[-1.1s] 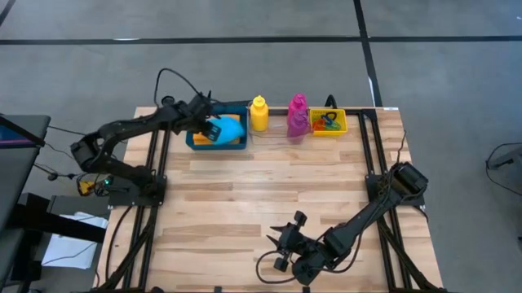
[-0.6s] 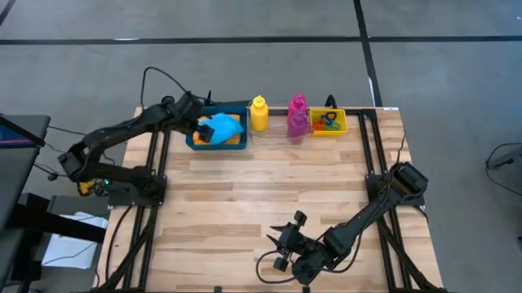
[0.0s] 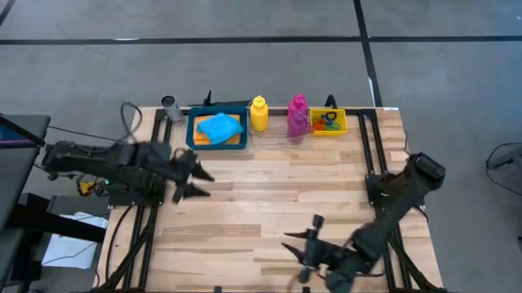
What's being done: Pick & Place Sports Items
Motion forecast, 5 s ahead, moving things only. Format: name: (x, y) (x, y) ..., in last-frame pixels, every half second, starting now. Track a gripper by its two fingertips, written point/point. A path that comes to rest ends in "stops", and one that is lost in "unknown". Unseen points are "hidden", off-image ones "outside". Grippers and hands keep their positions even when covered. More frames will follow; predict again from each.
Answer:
robot's left gripper: (214, 179)/(212, 192) (215, 196)/(207, 213) (215, 192)/(207, 210) (214, 197)/(208, 214) (212, 189)/(208, 205) (203, 179)/(199, 195) (202, 176)/(199, 192) (204, 178)/(202, 193) (206, 179)/(204, 195) stops
robot's right gripper: (280, 241)/(282, 233) (315, 226)/(319, 219) (306, 290)/(300, 283) (328, 238)/(323, 232) (332, 238)/(327, 232) (331, 224)/(327, 218) (327, 211)/(324, 206) (323, 204)/(322, 198) (324, 200)/(322, 195) (325, 198)/(322, 192) (322, 203)/(321, 197)

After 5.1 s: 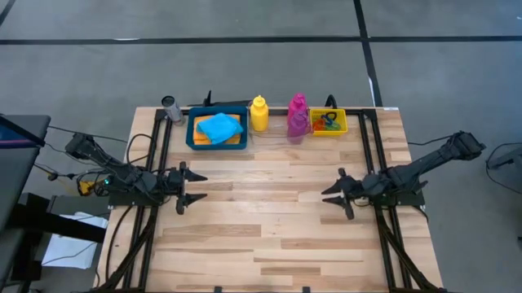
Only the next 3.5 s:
robot's right gripper: (322, 200)/(321, 194) (321, 197)/(320, 191) (322, 192)/(320, 186) (325, 188)/(323, 182) stops

